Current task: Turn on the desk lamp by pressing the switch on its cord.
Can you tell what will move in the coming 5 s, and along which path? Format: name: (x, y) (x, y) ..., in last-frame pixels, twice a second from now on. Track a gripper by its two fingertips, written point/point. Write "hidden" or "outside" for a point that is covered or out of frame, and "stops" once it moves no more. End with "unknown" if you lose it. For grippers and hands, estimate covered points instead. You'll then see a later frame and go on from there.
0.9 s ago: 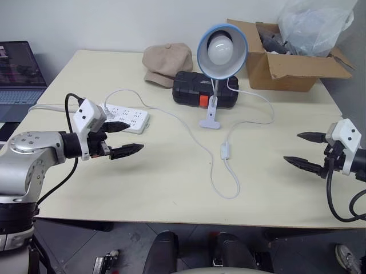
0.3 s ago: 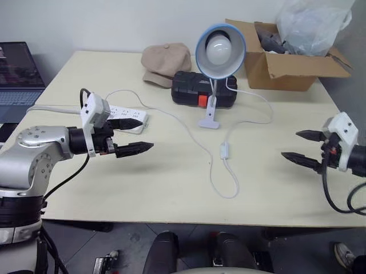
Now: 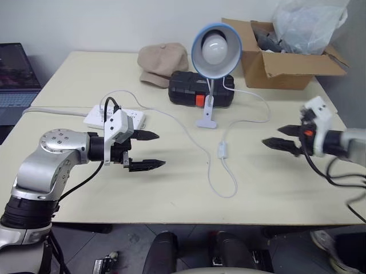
white inline cord switch: (222, 150) (222, 150) (221, 150) (221, 150) (221, 149) (225, 148) (227, 126) (222, 117) (216, 131) (217, 127) (216, 130)
left gripper: (160, 136)/(166, 162) (172, 142)/(177, 170) (176, 146)/(180, 174) (176, 146)/(181, 174) (177, 147)/(182, 174) (176, 147)/(181, 175) (184, 120)/(190, 144) (207, 122)/(213, 135) (208, 123)/(216, 127) (213, 132)/(218, 139) (215, 131)/(222, 135)
right gripper: (277, 130)/(262, 141) (228, 139)/(223, 138) (221, 142)/(216, 140) (217, 143)/(211, 139) (218, 142)/(214, 140) (221, 140)/(219, 139) (225, 118)/(224, 116) (221, 108)/(220, 106) (213, 120)/(212, 118) (214, 116)/(213, 114) (212, 119)/(211, 117)

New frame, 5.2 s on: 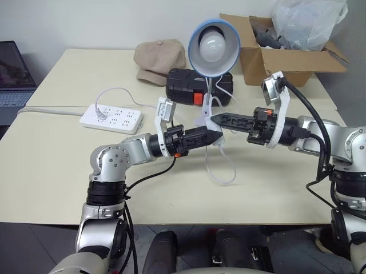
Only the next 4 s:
white inline cord switch: (215, 131) (215, 132) (214, 130) (215, 130) (219, 141) (222, 151) (220, 150) (218, 149) (217, 149)
left gripper: (216, 131)/(223, 134) (218, 132)/(222, 133) (217, 133)/(221, 135) (208, 140)/(214, 149) (186, 165)/(191, 190) (185, 159)/(192, 186) (169, 138)/(176, 165) (153, 117)/(161, 145) (145, 126)/(151, 151)
right gripper: (212, 120)/(210, 118) (211, 121)/(210, 119) (211, 119)/(209, 117) (212, 120)/(211, 118) (217, 133)/(216, 131) (221, 143)/(219, 141) (239, 136)/(235, 147) (256, 130)/(251, 152) (272, 131)/(267, 159)

